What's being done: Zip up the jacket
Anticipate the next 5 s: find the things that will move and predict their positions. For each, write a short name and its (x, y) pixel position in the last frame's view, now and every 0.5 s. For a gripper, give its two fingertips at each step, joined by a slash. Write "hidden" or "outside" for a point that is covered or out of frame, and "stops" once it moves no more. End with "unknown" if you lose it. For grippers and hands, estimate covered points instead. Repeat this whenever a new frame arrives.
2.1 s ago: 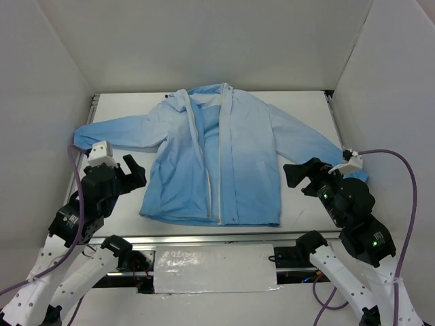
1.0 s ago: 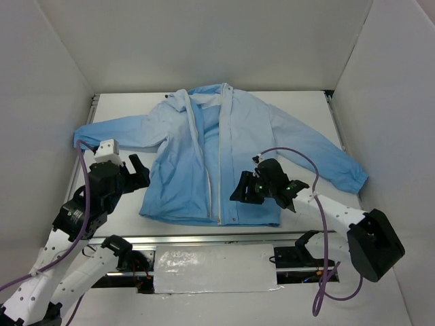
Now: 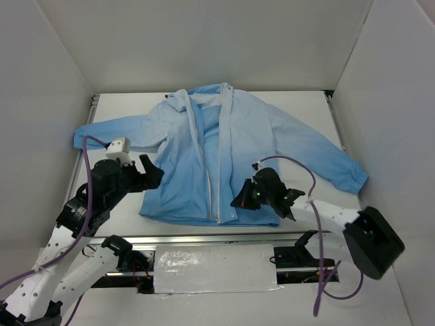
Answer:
robot's left gripper: (140, 174)/(163, 171) (209, 194)/(222, 195) (218, 192)/(230, 192) (229, 194)/(233, 194) (233, 195)/(233, 195) (233, 195)/(233, 195) (234, 192)/(234, 192) (237, 190)/(237, 190) (236, 189)/(236, 189) (235, 188)/(235, 188) (209, 170)/(231, 171)
robot's right gripper: (231, 204)/(231, 204) (236, 193)/(236, 193) (238, 194)/(238, 194) (240, 196)/(240, 196) (247, 201)/(250, 202) (237, 201)/(246, 202) (234, 207)/(244, 207) (232, 210)/(241, 210) (231, 210)/(237, 212) (233, 211)/(233, 211) (232, 209)/(232, 209)

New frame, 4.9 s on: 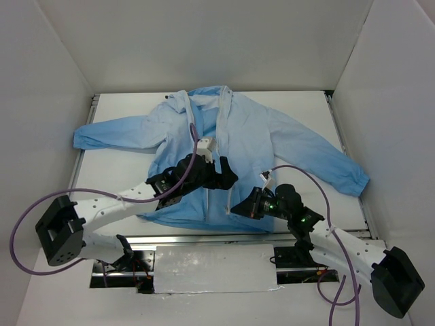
robot's left gripper: (217, 174)/(237, 177) (193, 202)/(212, 203) (195, 213)/(207, 214) (196, 213)/(212, 214) (199, 217)/(209, 217) (204, 215)/(204, 215) (200, 212)/(220, 213) (195, 217)/(214, 219) (198, 216)/(213, 217) (203, 214)/(205, 214) (204, 206)/(206, 206)
robot's right gripper: (231, 210)/(232, 210) (237, 204)/(237, 204) (237, 205)/(238, 205) (237, 207)/(238, 207) (237, 207)/(238, 207) (237, 207)/(238, 207) (237, 208)/(238, 208) (242, 205)/(243, 205) (243, 206)/(244, 206) (243, 208)/(244, 208) (234, 212)/(235, 212)

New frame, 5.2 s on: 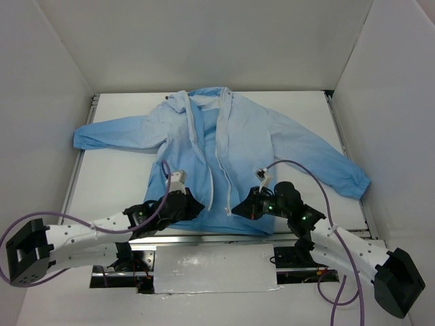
robot's left gripper: (201, 205)/(202, 205) (193, 193)/(195, 193) (195, 186)/(196, 186) (203, 181)/(204, 181) (207, 188)/(208, 188) stops
robot's right gripper: (232, 210)/(233, 210) (226, 185)/(227, 185) (235, 185)/(235, 185) (228, 198)/(229, 198) (224, 196)/(225, 196) stops

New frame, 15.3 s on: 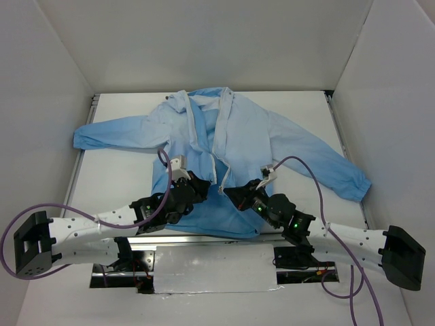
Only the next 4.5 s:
robot's left gripper: (207, 182)/(208, 182) (208, 182)/(209, 182) (208, 183)/(209, 182) (208, 182)/(210, 182) (209, 183)/(211, 183) (209, 183)/(211, 183) (211, 188)/(213, 188) (210, 189)/(211, 189) (210, 191)/(212, 191) (212, 195)/(214, 195)

